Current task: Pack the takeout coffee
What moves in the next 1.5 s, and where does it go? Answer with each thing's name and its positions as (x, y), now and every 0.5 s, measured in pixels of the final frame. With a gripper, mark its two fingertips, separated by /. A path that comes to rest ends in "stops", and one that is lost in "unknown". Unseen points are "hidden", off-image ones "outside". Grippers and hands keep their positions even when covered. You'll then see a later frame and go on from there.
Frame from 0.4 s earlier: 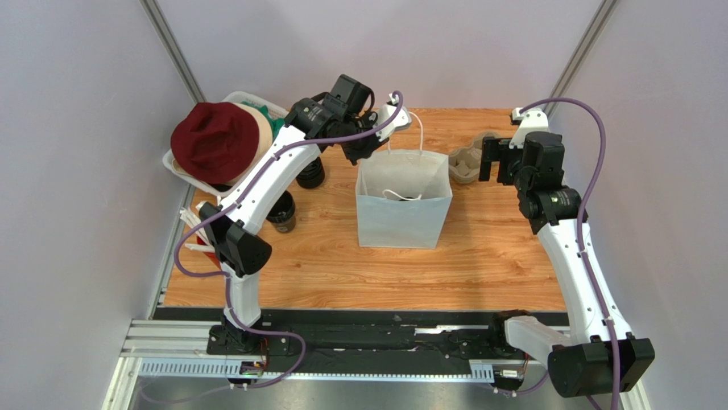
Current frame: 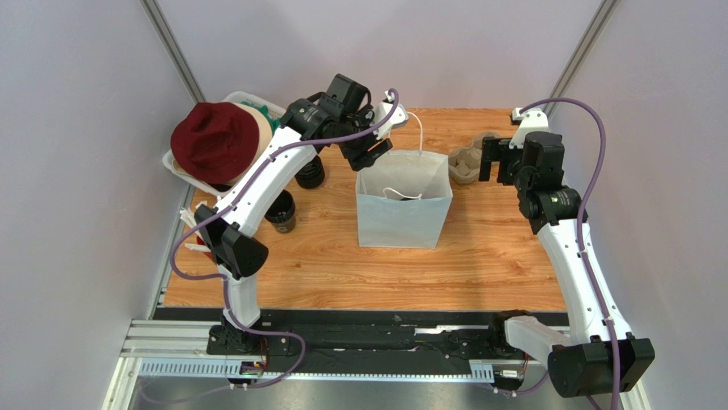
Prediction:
robot's left gripper: (362, 144)/(372, 164) (264, 119)/(297, 142) (211, 133)/(255, 150) (143, 117)/(201, 127)
robot's right gripper: (484, 162)/(523, 161) (478, 163)/(515, 160) (469, 164)/(505, 143) (513, 134)/(565, 121)

